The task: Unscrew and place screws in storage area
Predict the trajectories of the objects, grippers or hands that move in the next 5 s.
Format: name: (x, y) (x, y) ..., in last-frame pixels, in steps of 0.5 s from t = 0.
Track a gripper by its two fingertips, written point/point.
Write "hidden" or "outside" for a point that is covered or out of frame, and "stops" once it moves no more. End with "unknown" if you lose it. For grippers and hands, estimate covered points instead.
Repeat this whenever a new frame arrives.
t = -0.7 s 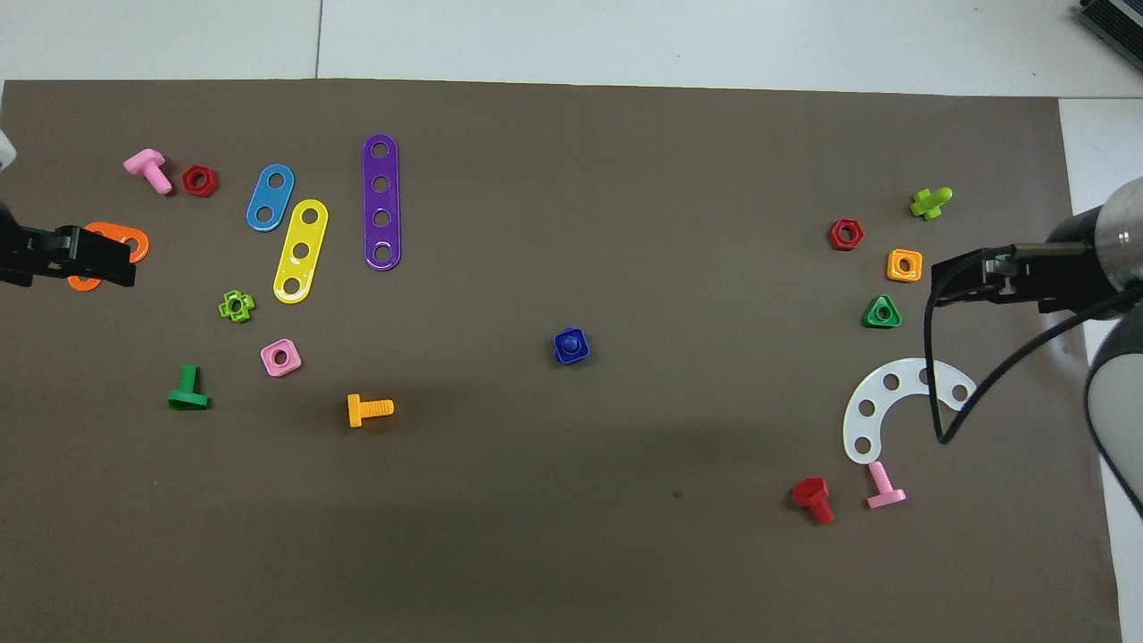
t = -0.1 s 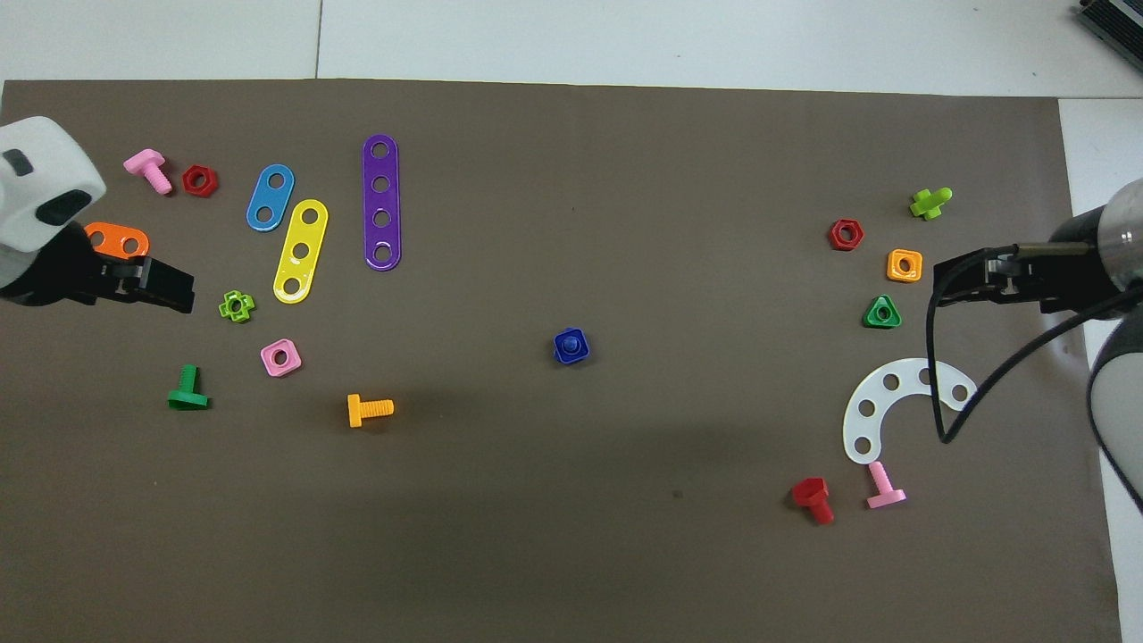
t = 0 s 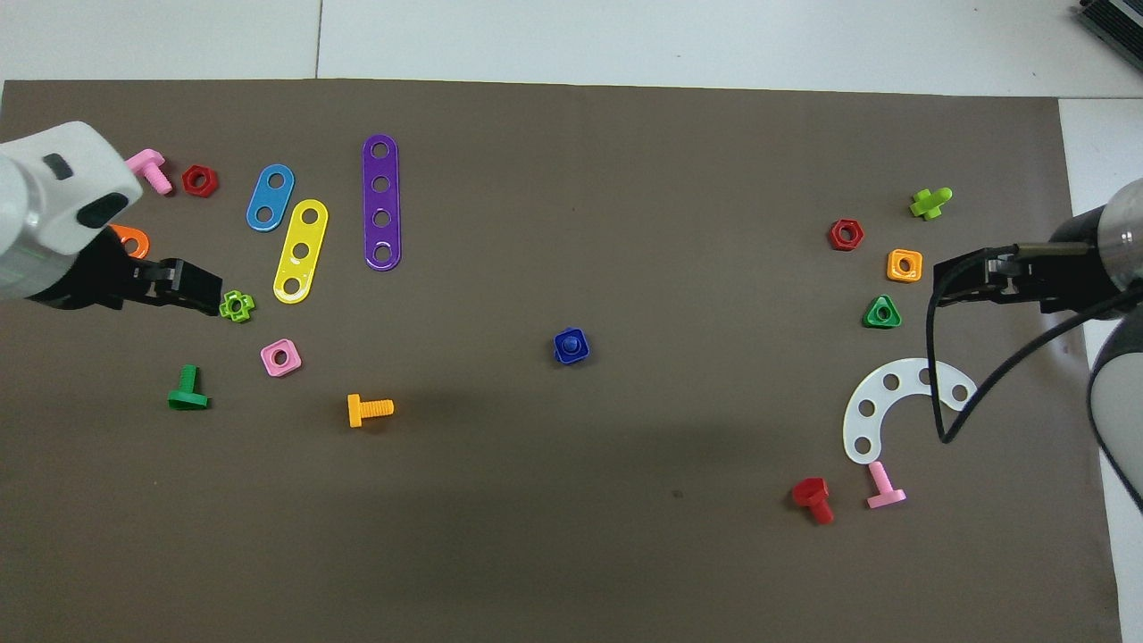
blue square nut: (570, 345) (570, 345) (570, 345) (570, 345) hidden hidden hidden hidden hidden hidden (420, 278)
robot's left gripper: (207, 303)/(116, 298) (449, 291)/(376, 308) (558, 296)/(500, 321) (589, 314)/(542, 335) (591, 340)/(551, 357) (589, 339)/(548, 354) (589, 334)/(544, 350) (581, 335)/(549, 345) (578, 337)/(548, 346) (551, 294)/(519, 306) (415, 259)/(381, 262)
robot's right gripper: (1043, 299)/(942, 294) (1044, 299)/(942, 294) (1045, 299)/(943, 294) (1045, 299)/(944, 294) (1047, 299)/(946, 294) (1048, 299)/(946, 294) (1048, 299)/(946, 294) (1048, 299)/(946, 294) (1048, 299)/(946, 294) (1049, 300)/(948, 293) (956, 296)/(865, 291)

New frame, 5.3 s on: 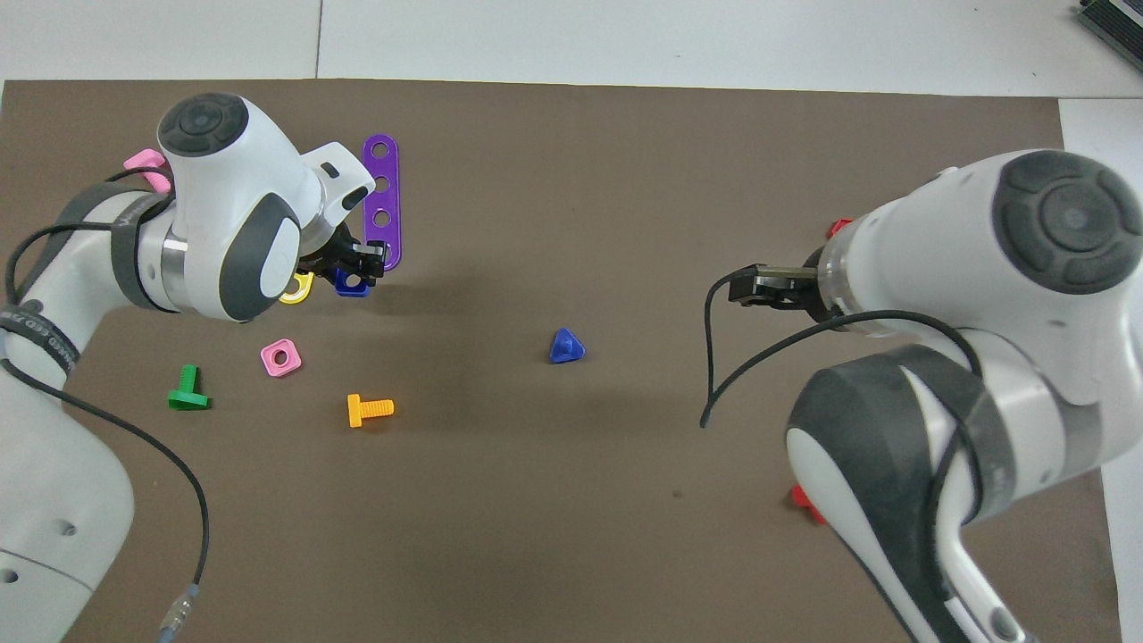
blue square nut: (354, 282) (370, 316) stops
blue triangular-head screw: (566, 348) (566, 348) (566, 348) hidden hidden hidden hidden (754, 305) (801, 313) stops
robot's left gripper: (367, 275)/(335, 275) (383, 306)/(327, 305) (252, 305)/(188, 298) (105, 298)/(25, 286) (85, 270)/outside (76, 267)/outside (91, 265)/outside (92, 263)/outside (92, 259)/outside (55, 241)/outside (56, 241)/outside
robot's right gripper: (834, 305)/(752, 296) (660, 325)/(593, 313) (617, 334)/(559, 329) (599, 340)/(556, 338) (583, 342)/(565, 341) (584, 336)/(570, 336) (707, 294)/(693, 292) (804, 296)/(791, 294) (821, 304)/(808, 302) (853, 302)/(797, 294) (926, 272)/(850, 259)

